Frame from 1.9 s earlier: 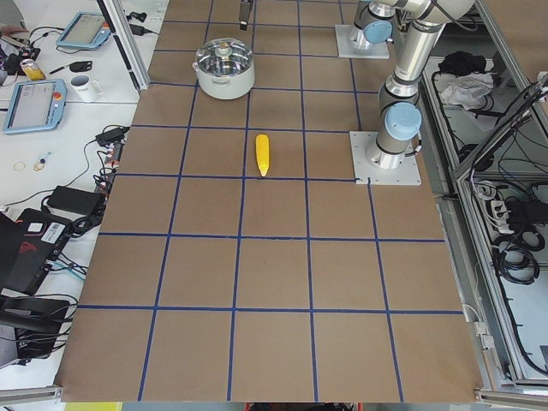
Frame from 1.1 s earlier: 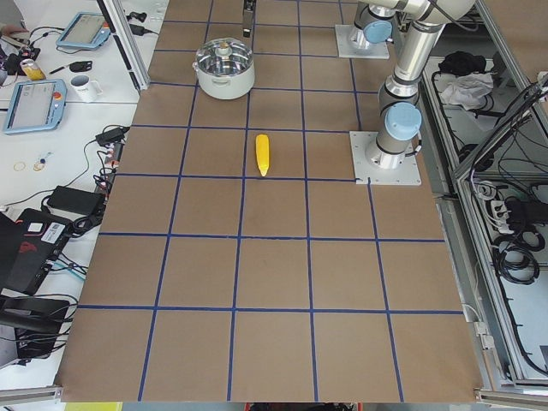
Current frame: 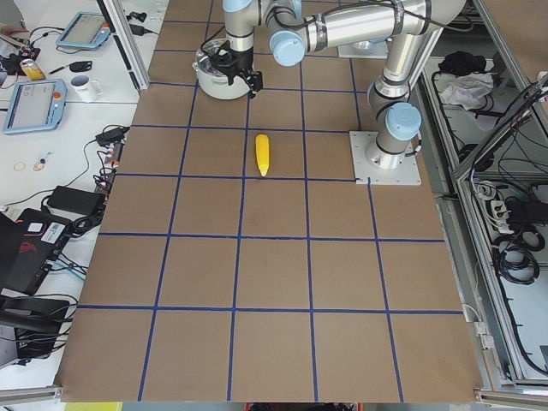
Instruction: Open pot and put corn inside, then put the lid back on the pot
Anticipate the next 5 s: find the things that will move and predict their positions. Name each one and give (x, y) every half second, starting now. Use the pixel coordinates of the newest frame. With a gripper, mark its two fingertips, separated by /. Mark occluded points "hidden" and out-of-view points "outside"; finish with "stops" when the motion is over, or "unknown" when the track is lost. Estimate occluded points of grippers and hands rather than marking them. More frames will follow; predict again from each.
yellow corn cob: (263, 154) (263, 154) (263, 154) (263, 154) (263, 154) (261, 153) (258, 147) (247, 116) (236, 85) (226, 61) (221, 56)
robot's left gripper: (253, 99)/(233, 87) (269, 123)/(247, 122) (270, 142)/(247, 144) (272, 153)/(250, 157) (274, 151)/(253, 155) (268, 149)/(256, 152) (266, 148)/(256, 150) (247, 119)/(239, 119) (238, 80)/(229, 79) (229, 56)/(221, 54) (221, 47)/(214, 45)
robot's right gripper: outside (212, 14)/(219, 2) (209, 44)/(216, 32) (217, 52)/(221, 39) (219, 54)/(223, 43) (220, 54)/(222, 47) (222, 33)/(224, 27) outside outside stops

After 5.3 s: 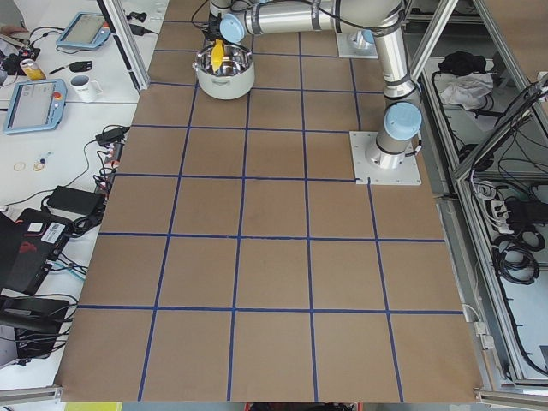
yellow corn cob: (218, 52) (219, 54) (220, 56) (222, 58) (225, 64) stops
robot's left gripper: (222, 49)/(214, 48) (223, 52)/(216, 51) (224, 55)/(217, 54) (226, 55)/(218, 54) (230, 57)/(213, 54) (231, 46)/(209, 41) (233, 47)/(209, 43) (228, 80)/(203, 73) (233, 89)/(209, 79) (238, 80)/(221, 66) (250, 70)/(243, 54)
robot's right gripper: outside outside outside outside outside outside outside (226, 10)/(227, 4) (220, 44)/(222, 38) (217, 48)/(219, 41) (217, 50)/(219, 43)

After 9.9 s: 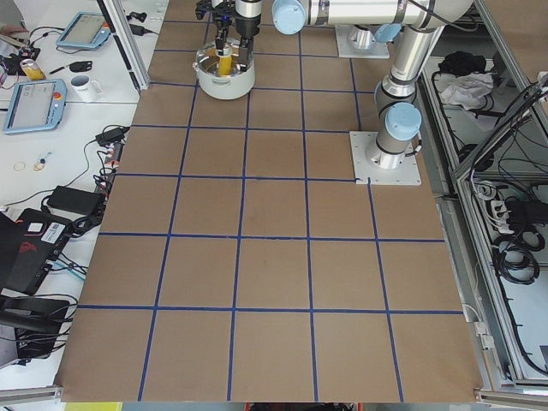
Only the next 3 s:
robot's right gripper: (220, 55)/(223, 47) (220, 53)/(224, 40) (231, 26)/(235, 14) outside outside stops

